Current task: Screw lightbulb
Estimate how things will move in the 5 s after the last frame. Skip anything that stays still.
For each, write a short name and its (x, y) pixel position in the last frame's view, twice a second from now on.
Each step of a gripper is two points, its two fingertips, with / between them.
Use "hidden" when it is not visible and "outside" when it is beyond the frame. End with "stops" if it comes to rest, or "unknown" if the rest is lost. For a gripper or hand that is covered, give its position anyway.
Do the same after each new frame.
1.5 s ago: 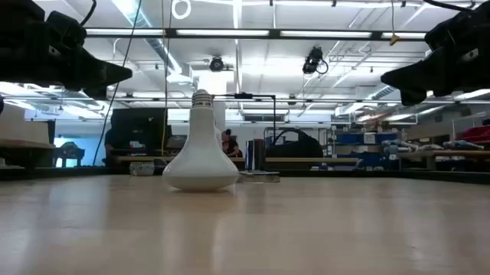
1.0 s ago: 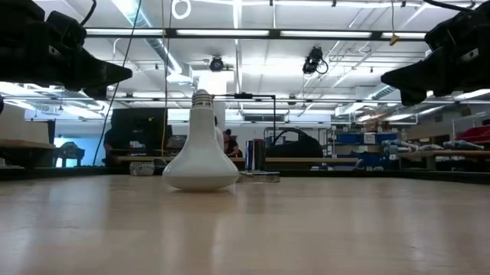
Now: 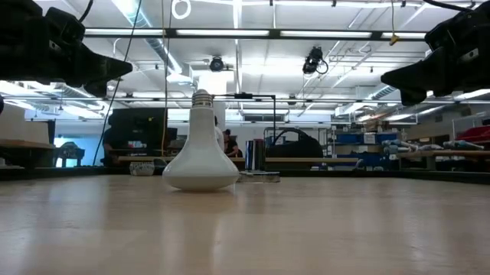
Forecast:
white lightbulb: (201, 147) (201, 147) (201, 147) (201, 147) (201, 147) (201, 147) (201, 147) (201, 147) (223, 106) (252, 56) (266, 20)
robot's left gripper: (133, 67)/(132, 67) (129, 35)/(129, 35) (130, 30)/(125, 22) (150, 53)/(141, 39) (170, 55)/(160, 44) (189, 94)/(179, 75) (208, 124)/(205, 108) (224, 117)/(222, 106) (231, 100)/(230, 92) (262, 32)/(261, 20) outside
robot's right gripper: (384, 78)/(381, 80) (384, 79)/(381, 81) (384, 78)/(381, 80) (384, 78)/(381, 80) (384, 78)/(381, 80) (384, 77)/(381, 79) (384, 77)/(381, 79) (384, 76)/(381, 78) (383, 64)/(380, 66) (383, 40)/(380, 44) (362, 38)/(362, 39)

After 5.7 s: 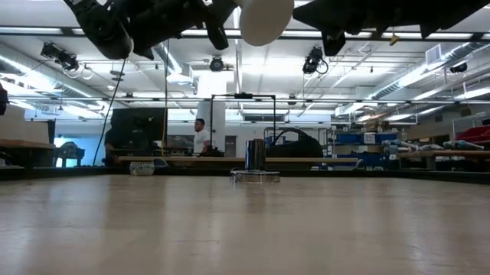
white lightbulb: (261, 7) (285, 56) (388, 150) (424, 159) (424, 160) (427, 160) (429, 159) (421, 159) (399, 159) (348, 159) (306, 160)
robot's left gripper: outside (251, 10)/(248, 1) (252, 33)/(252, 32) (250, 65)/(250, 65) (250, 78)/(250, 77) (248, 85)/(248, 85) stops
robot's right gripper: (293, 14)/(293, 15) outside (297, 11)/(297, 12) (334, 94)/(338, 98) (369, 120)/(372, 121) (416, 109)/(416, 109) (430, 131)/(430, 131) (365, 128)/(366, 128) (421, 122)/(421, 122) (361, 131)/(361, 131) (344, 109)/(348, 111)

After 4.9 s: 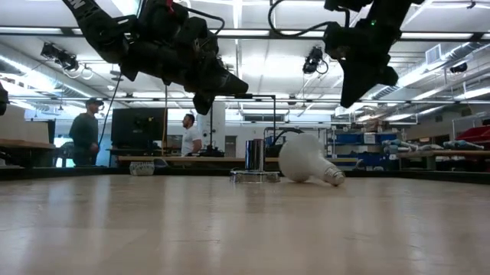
white lightbulb: (309, 160) (295, 159) (281, 159) (271, 125) (262, 51) (258, 37) (256, 35) (253, 35) (253, 35) (256, 8) (252, 0)
robot's left gripper: (248, 86)/(248, 85) (248, 87)/(248, 86) (248, 87)/(248, 87) (249, 68)/(249, 68) (238, 35)/(238, 35) (235, 38)/(235, 38) (231, 33)/(231, 33) (232, 19)/(232, 19) outside outside outside
robot's right gripper: (344, 106)/(346, 108) (307, 135)/(320, 141) (294, 178)/(304, 177) (287, 136)/(293, 139) (269, 52)/(275, 58) (265, 52)/(272, 57) (264, 43)/(270, 48) (257, 54)/(263, 59) (257, 54)/(263, 59) (258, 11)/(263, 20) outside/(252, 9)

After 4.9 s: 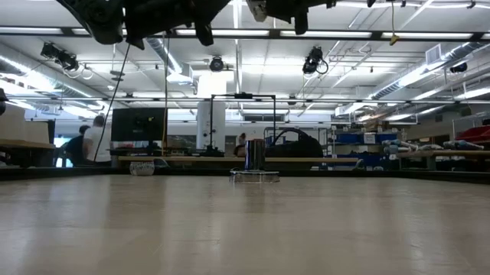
white lightbulb: (253, 0) (251, 0) (247, 6) (255, 9) (268, 56) (264, 87) (255, 114) (255, 114) (254, 114) (252, 113) (250, 113)
robot's left gripper: outside outside (237, 3)/outside (237, 25)/(235, 11) (232, 23)/(230, 9) (232, 25)/(231, 12) (233, 32)/(233, 20) (254, 60)/(255, 54) (254, 80)/(254, 80) stops
robot's right gripper: outside/(254, 10) outside/(248, 8) (240, 20)/(245, 29) (249, 23)/(254, 32) (265, 75)/(270, 82) (251, 115)/(257, 119) (249, 131)/(256, 133) (250, 133)/(257, 135) (250, 134)/(257, 136) (248, 133)/(254, 135) (244, 133)/(250, 135)

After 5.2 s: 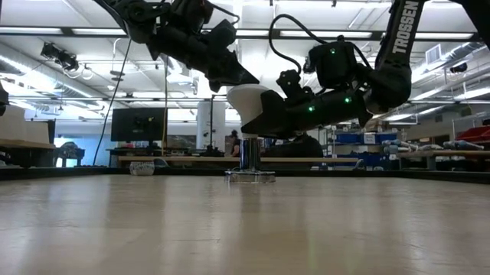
robot's right gripper: (243, 133)/(251, 135) (245, 132)/(254, 135) (270, 138)/(277, 138) (258, 164)/(259, 164) (257, 152)/(257, 153) (264, 129)/(264, 129) (269, 110)/(270, 111) (271, 94)/(271, 94) (271, 93)/(271, 93) (267, 84)/(267, 85) (259, 68)/(259, 68)

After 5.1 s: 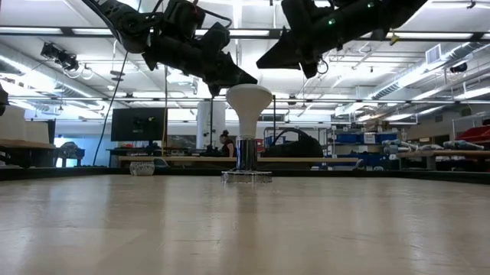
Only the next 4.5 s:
robot's right gripper: (258, 66)/(259, 67) (259, 69)/(259, 70) (257, 65)/(257, 65) (259, 64)/(259, 64) (262, 73)/(262, 73) (264, 89)/(265, 89) (263, 90)/(263, 90) (263, 92)/(263, 92) (269, 89)/(269, 89) (263, 96)/(263, 96)

